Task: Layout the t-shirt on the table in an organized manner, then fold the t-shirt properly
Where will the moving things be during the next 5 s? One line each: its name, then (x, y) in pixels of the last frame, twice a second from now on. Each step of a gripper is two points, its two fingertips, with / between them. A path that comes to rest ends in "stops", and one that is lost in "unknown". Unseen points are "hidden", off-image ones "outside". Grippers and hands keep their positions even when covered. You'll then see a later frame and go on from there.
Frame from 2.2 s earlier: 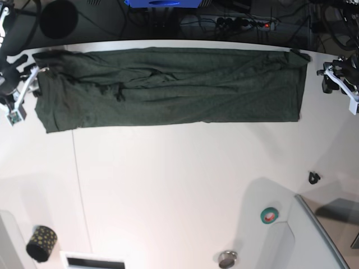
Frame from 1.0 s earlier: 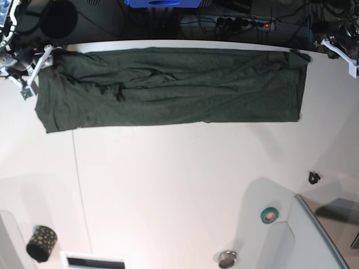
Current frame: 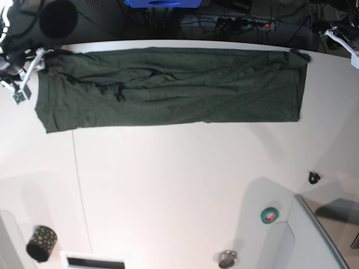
robot's left gripper: (330, 46)/(329, 46) (329, 46)/(329, 46) (328, 42)/(328, 42) (328, 42)/(328, 42) (328, 42)/(328, 42) (327, 42)/(327, 42) (350, 48)/(334, 52) (327, 64)/(302, 70) (330, 53)/(305, 52) (310, 46)/(310, 46) (308, 45)/(298, 47)
robot's right gripper: (51, 75)/(35, 81) (48, 74)/(47, 75) (47, 83)/(46, 83) (49, 85)/(49, 85) (48, 92)/(47, 92) (33, 109)/(19, 109) (26, 97)/(11, 96) (35, 89)/(20, 89) (60, 78)/(45, 81) stops

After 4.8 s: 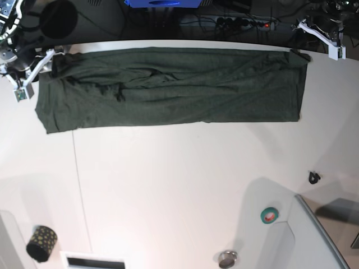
robot's left gripper: (309, 44)/(298, 45) (306, 50)/(297, 51) (308, 48)/(292, 50) (299, 51)/(286, 53) (296, 55)/(290, 56) (294, 58)/(294, 58) (296, 69)/(295, 69) (295, 82)/(294, 83) (302, 81)/(302, 81) (306, 83)/(298, 87) (306, 91)/(293, 96)

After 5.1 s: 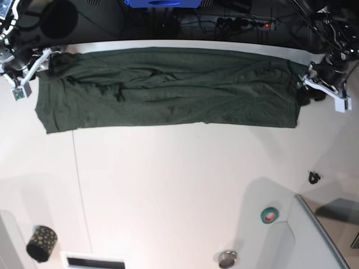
robot's left gripper: (313, 99)/(300, 103) (341, 83)/(320, 85) (319, 92)/(297, 94) (318, 84)/(298, 89) (300, 91)/(279, 94) (295, 90)/(280, 93) (286, 95)/(284, 96) (317, 100)/(315, 100) (255, 88)/(252, 87) (236, 104)/(233, 102) (203, 108)/(201, 107)

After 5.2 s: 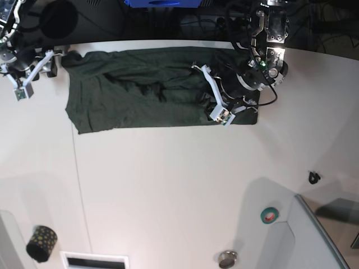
robot's left gripper: (202, 103)/(200, 101) (192, 102)/(190, 100) (187, 100)/(184, 99) (187, 101)/(184, 99) (163, 103)/(148, 87) (207, 121)/(207, 120) (212, 109)/(212, 109) (188, 81)/(188, 81) (180, 89)/(180, 89) (173, 123)/(172, 123) (223, 132)/(222, 132)
robot's right gripper: (58, 79)/(44, 82) (58, 82)/(43, 84) (58, 82)/(43, 84) (58, 82)/(43, 84) (58, 82)/(43, 84) (58, 82)/(43, 84) (58, 84)/(43, 86) (58, 84)/(43, 86) (58, 84)/(43, 86) (58, 84)/(43, 86) (91, 85)/(75, 95)

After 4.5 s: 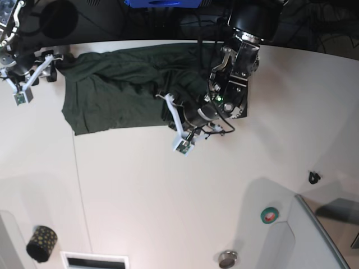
robot's left gripper: (173, 123)/(172, 123) (223, 132)/(222, 132) (324, 67)/(324, 67) (314, 41)/(314, 41) (314, 42)/(314, 42) (314, 43)/(314, 43) (314, 43)/(313, 43) (313, 43)/(313, 43) (310, 40)/(310, 40) stops
robot's right gripper: (58, 84)/(43, 86) (91, 85)/(75, 95) (190, 45)/(183, 64) (217, 50)/(211, 69) (208, 55)/(202, 73) (191, 71)/(190, 74) (189, 65)/(188, 69) (203, 60)/(192, 80) (199, 63)/(195, 71) (188, 60)/(187, 61) (175, 63)/(174, 63)

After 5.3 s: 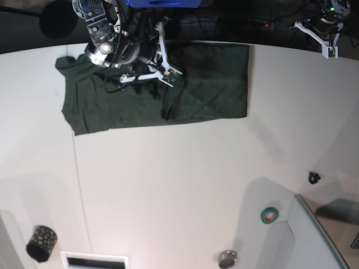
robot's left gripper: (310, 41)/(310, 42) (310, 45)/(310, 45) (310, 45)/(310, 45) (310, 44)/(310, 44) (310, 44)/(310, 44) (309, 44)/(309, 44) (297, 46)/(296, 46) (282, 47)/(282, 47) (282, 47)/(282, 47) (278, 52)/(278, 52) (261, 49)/(261, 49)
robot's right gripper: (173, 60)/(173, 60) (163, 62)/(157, 68) (175, 73)/(162, 87) (188, 77)/(186, 80) (167, 97)/(164, 100) (173, 106)/(171, 108) (125, 138)/(122, 140) (53, 124)/(23, 120) (56, 103)/(36, 93) (82, 100)/(61, 93) (98, 96)/(77, 90)

